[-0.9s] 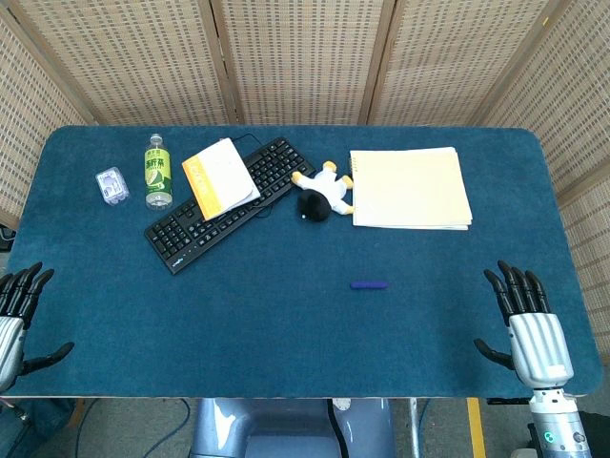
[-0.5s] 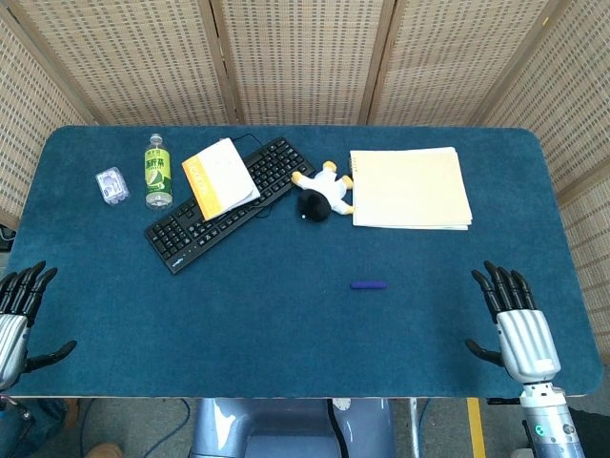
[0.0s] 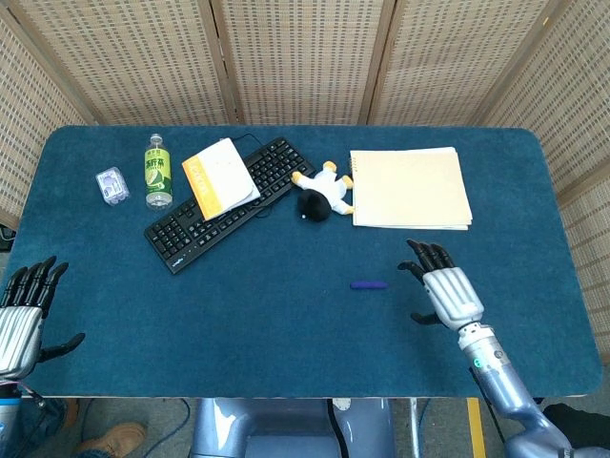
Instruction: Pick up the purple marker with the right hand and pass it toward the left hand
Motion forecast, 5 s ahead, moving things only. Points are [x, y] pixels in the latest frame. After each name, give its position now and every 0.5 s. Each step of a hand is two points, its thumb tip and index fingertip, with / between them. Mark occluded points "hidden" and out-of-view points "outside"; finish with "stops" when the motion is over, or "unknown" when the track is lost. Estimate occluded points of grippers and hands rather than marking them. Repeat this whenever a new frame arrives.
purple marker: [369, 284] [369, 284] [369, 284] [369, 284] [370, 285] [372, 284] [356, 283] [307, 268] [272, 264] [270, 268] [271, 270]
left robot hand: [84, 335]/[68, 263] [88, 332]/[74, 261] [91, 332]/[77, 261] [91, 332]/[78, 261] [91, 332]/[78, 262] [92, 333]/[81, 262] [94, 326]/[86, 256] [114, 281]/[125, 215] [177, 272]/[194, 220] [233, 279]/[251, 246] [254, 277]/[269, 254]
right robot hand: [412, 315]/[398, 267] [385, 301]/[377, 270] [374, 293]/[369, 275] [374, 291]/[370, 279] [374, 290]/[372, 280] [376, 289]/[373, 281] [361, 287]/[358, 278] [312, 273]/[309, 264] [277, 269]/[274, 260] [275, 273]/[273, 263] [275, 274]/[273, 264]

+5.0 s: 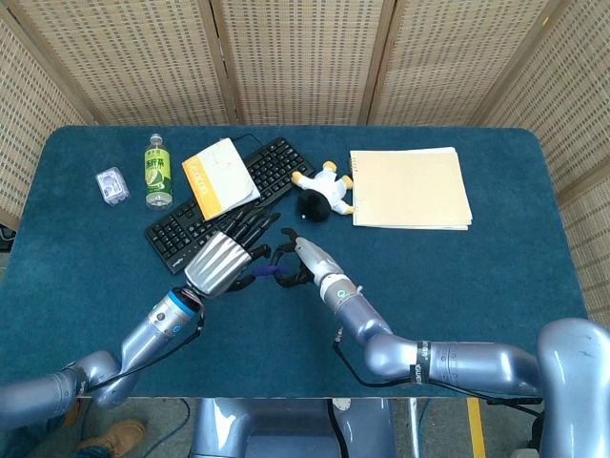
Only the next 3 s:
left robot hand: [254, 277]/[269, 254] [268, 277]/[281, 260] [272, 276]/[283, 261] [270, 273]/[275, 264] [269, 271]/[273, 263] [268, 268]/[272, 260] [266, 263]/[269, 257]
right robot hand: [275, 274]/[273, 264] [279, 274]/[276, 265] [280, 273]/[278, 265] [281, 273]/[280, 264] [283, 273]/[281, 264] [285, 272]/[283, 263] [289, 271]/[287, 262]

